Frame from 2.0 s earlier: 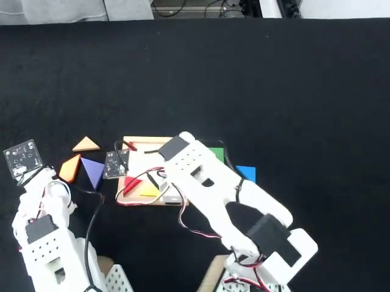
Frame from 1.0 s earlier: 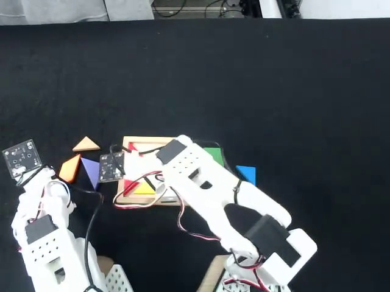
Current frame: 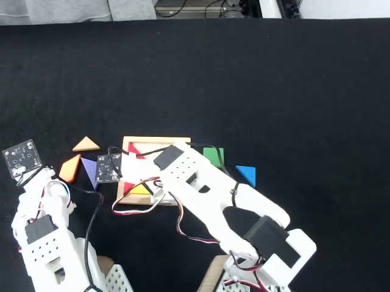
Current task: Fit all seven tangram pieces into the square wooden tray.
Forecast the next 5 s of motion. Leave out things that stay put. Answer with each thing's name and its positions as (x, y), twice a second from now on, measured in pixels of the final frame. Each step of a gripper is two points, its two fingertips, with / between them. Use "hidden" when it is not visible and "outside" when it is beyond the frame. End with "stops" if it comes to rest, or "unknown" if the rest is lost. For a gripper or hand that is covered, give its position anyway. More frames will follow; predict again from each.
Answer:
left gripper: (47, 195)/(52, 193) (47, 195)/(52, 193) (47, 195)/(52, 193) (47, 195)/(52, 193) (46, 195)/(52, 193) (46, 195)/(52, 193) (46, 195)/(52, 193) (50, 192)/(55, 190) (57, 192)/(62, 190) (64, 191)/(70, 190) (68, 188)/(74, 188)
right gripper: (157, 196)/(158, 173) (157, 197)/(159, 173) (171, 178)/(179, 165) (170, 182)/(176, 171) (167, 185)/(173, 174) (165, 177)/(171, 167) (194, 165)/(204, 156) (235, 150)/(245, 146) (239, 156)/(249, 153) (243, 162)/(252, 160) (246, 165)/(255, 164)

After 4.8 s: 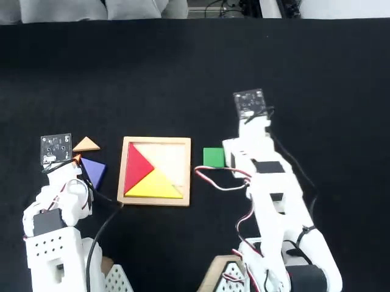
left gripper: (68, 190)/(74, 190) (69, 185)/(77, 185) (71, 182)/(90, 180) (73, 180)/(100, 172) (78, 177)/(103, 167) (80, 175)/(104, 164) (81, 175)/(104, 164) (83, 176)/(106, 166) (84, 174)/(108, 165) (85, 172)/(109, 165) (87, 173)/(111, 170)

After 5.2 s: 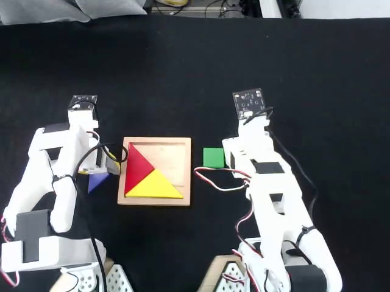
purple triangle: (96, 175) (96, 175) (96, 174) (98, 173) (116, 170) (148, 165) (174, 153) (177, 156) (172, 153) (172, 150) (176, 151)
left gripper: (87, 174)/(112, 173) (88, 175)/(110, 174) (87, 174)/(107, 173) (90, 174)/(108, 172) (108, 171)/(126, 167) (139, 166)/(158, 161) (167, 158)/(181, 146) (170, 161)/(184, 148) (166, 159)/(180, 145) (166, 155)/(180, 142) (169, 156)/(183, 144)
right gripper: (244, 165)/(254, 163) (244, 165)/(254, 164) (244, 165)/(254, 164) (244, 165)/(254, 164) (247, 166)/(257, 164) (254, 166)/(264, 165) (267, 167)/(276, 167) stops

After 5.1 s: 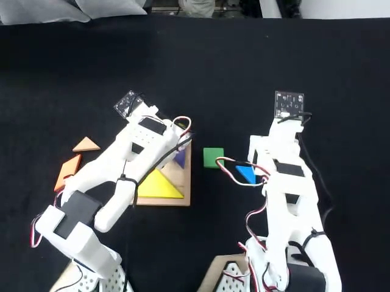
left gripper: (169, 157)/(183, 144) (168, 157)/(191, 136) (168, 157)/(192, 135) (169, 156)/(193, 136) (158, 154)/(190, 135) (108, 150)/(152, 127) (19, 149)/(47, 128) (37, 165)/(47, 163) (52, 193)/(60, 193) (46, 189)/(68, 185) (46, 182)/(71, 176)
right gripper: (269, 167)/(279, 167) (269, 167)/(279, 167) (269, 167)/(279, 167) (269, 167)/(279, 167) (269, 167)/(279, 167) (269, 167)/(279, 167) (269, 167)/(279, 167) (269, 167)/(279, 167) (269, 167)/(279, 167) (262, 166)/(271, 165) (260, 165)/(269, 164)

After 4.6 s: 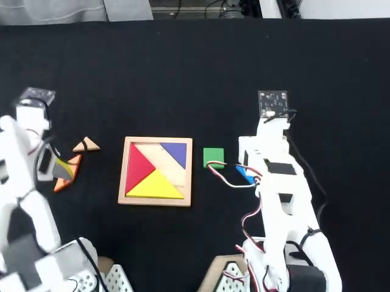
orange parallelogram: (68, 172) (68, 172) (64, 173) (61, 177) (66, 174) (72, 163) (79, 151) (70, 154) (57, 161) (54, 161) (54, 161)
left gripper: (44, 186)/(69, 181) (46, 180)/(71, 175) (49, 177)/(71, 172) (53, 177)/(70, 173) (58, 173)/(75, 169) (64, 161)/(82, 157) (70, 148)/(88, 145) (55, 152)/(76, 149) (36, 160)/(59, 156) (38, 162)/(61, 162) (42, 160)/(63, 163)

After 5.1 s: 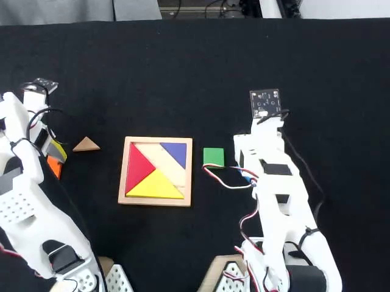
orange parallelogram: (54, 161) (53, 161) (52, 156) (69, 150) (126, 171) (168, 173) (172, 174) (176, 174) (179, 174) stops
left gripper: (42, 159)/(63, 163) (46, 157)/(60, 162) (46, 153)/(62, 160) (63, 145)/(79, 148) (119, 163)/(136, 164) (160, 167)/(177, 167) (164, 167)/(181, 168) (168, 167)/(184, 168) (169, 167)/(188, 168) (169, 166)/(191, 167) (171, 163)/(193, 165)
right gripper: (255, 164)/(265, 162) (255, 164)/(265, 162) (255, 164)/(265, 162) (255, 164)/(265, 162) (259, 164)/(269, 163) (270, 165)/(280, 165) stops

